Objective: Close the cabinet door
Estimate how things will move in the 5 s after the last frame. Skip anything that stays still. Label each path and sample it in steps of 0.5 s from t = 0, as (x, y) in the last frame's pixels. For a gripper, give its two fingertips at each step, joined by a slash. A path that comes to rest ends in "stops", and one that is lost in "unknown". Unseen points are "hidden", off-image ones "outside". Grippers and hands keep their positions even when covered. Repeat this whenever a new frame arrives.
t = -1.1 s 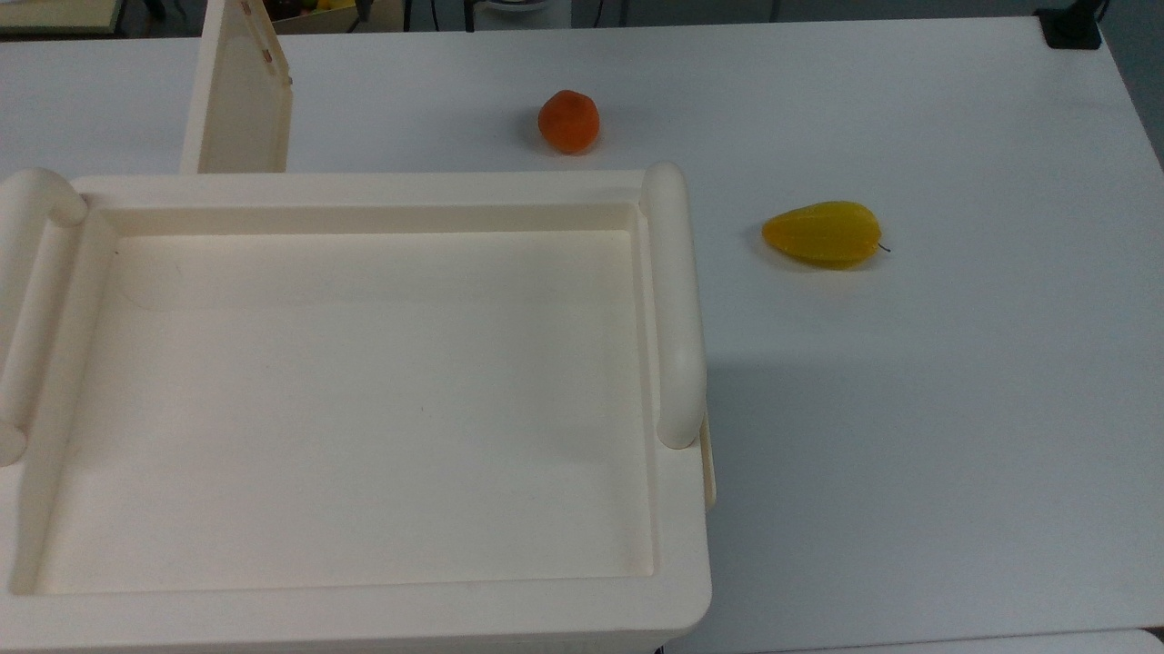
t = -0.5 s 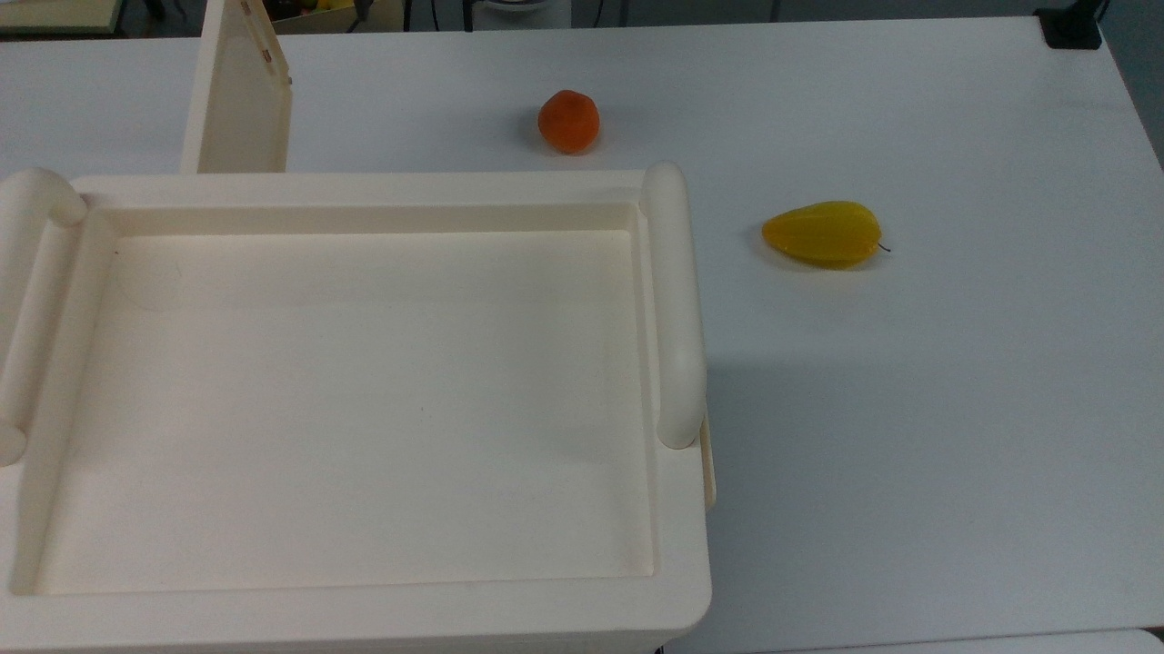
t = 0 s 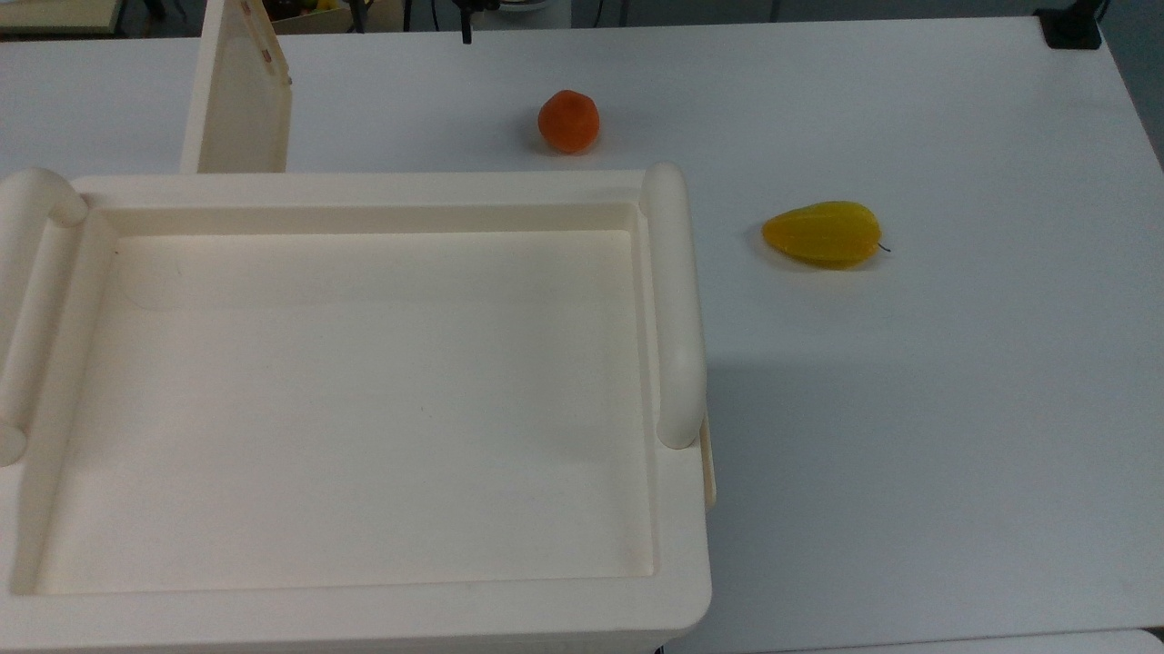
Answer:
cream cabinet door: (238, 113) (238, 113) (238, 113) (238, 113) (238, 113) (238, 113) (255, 114) (357, 140) hidden hidden hidden
black robot gripper: (358, 31)/(467, 42) (399, 46)/(430, 50) (385, 35)/(396, 37) outside outside outside (209, 35)/(220, 36) (318, 94)/(330, 91) (369, 183)/(386, 183) (366, 199)/(385, 199) (373, 175)/(389, 176)

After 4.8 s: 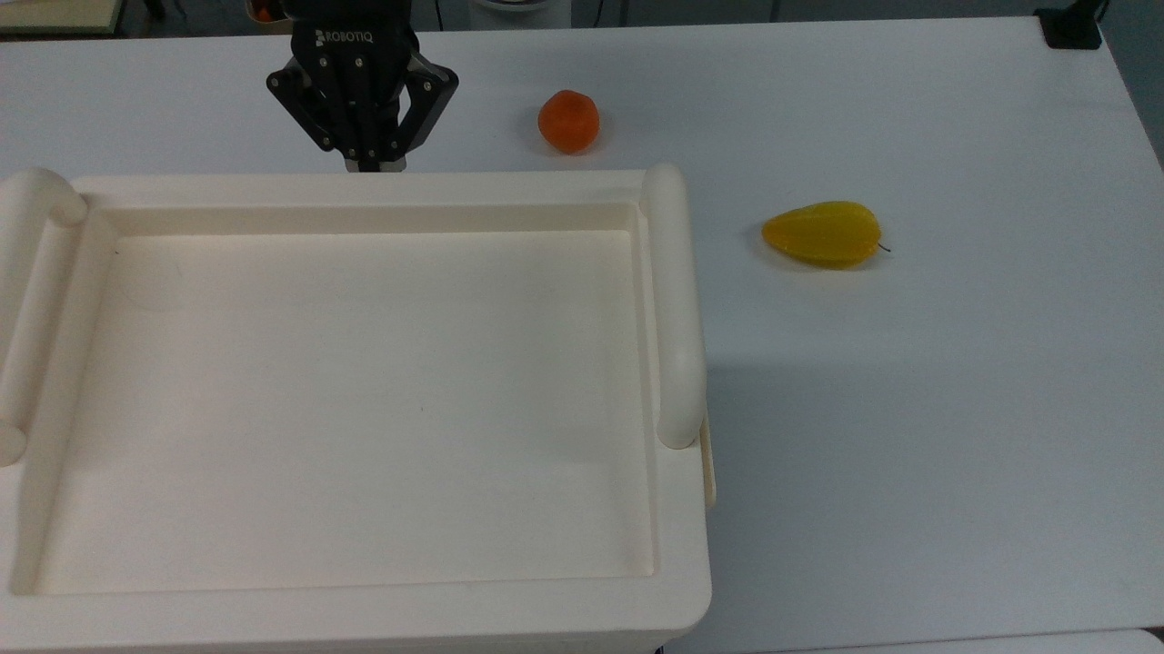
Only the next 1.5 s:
black robot gripper: (369, 207)/(387, 207) (381, 107)/(392, 109) (380, 68)/(390, 68) (327, 38)/(398, 45)

